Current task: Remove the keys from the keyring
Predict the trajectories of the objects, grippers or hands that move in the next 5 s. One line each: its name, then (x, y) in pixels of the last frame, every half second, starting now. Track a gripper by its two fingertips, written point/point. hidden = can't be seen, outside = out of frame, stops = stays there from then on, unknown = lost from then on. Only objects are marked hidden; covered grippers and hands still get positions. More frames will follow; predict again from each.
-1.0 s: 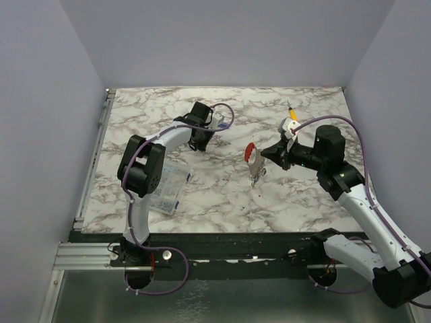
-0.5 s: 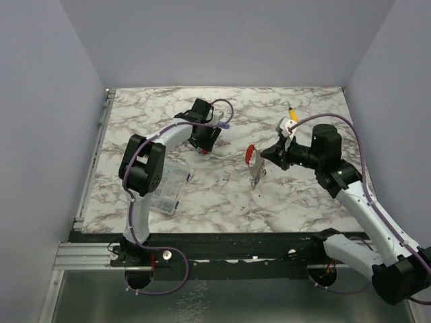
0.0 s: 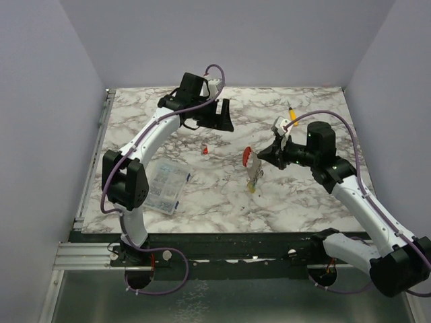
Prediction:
red-handled metal keyring with keys: (253, 168) (248, 166) (245, 163) (247, 159) (244, 155) (248, 177) (258, 190) (264, 169) (261, 153) stops
robot's left gripper: (218, 127)/(233, 129) (230, 141)/(245, 133) (235, 150)/(250, 139) (245, 142)/(245, 142) (239, 141)/(239, 141) (248, 175)/(248, 175) (258, 180)/(258, 181) (256, 153)/(256, 153) (251, 139)/(253, 141) (233, 115)/(246, 124) (170, 98)/(189, 101)
robot's right gripper: (258, 154)/(258, 154) (254, 152)/(254, 151) (244, 148)/(244, 148) (240, 151)/(240, 151) (249, 150)/(258, 130) (274, 139)/(288, 126) (277, 139)/(293, 129) (278, 139)/(295, 130) (276, 140)/(293, 131) (274, 135)/(291, 127) (288, 122)/(305, 118)

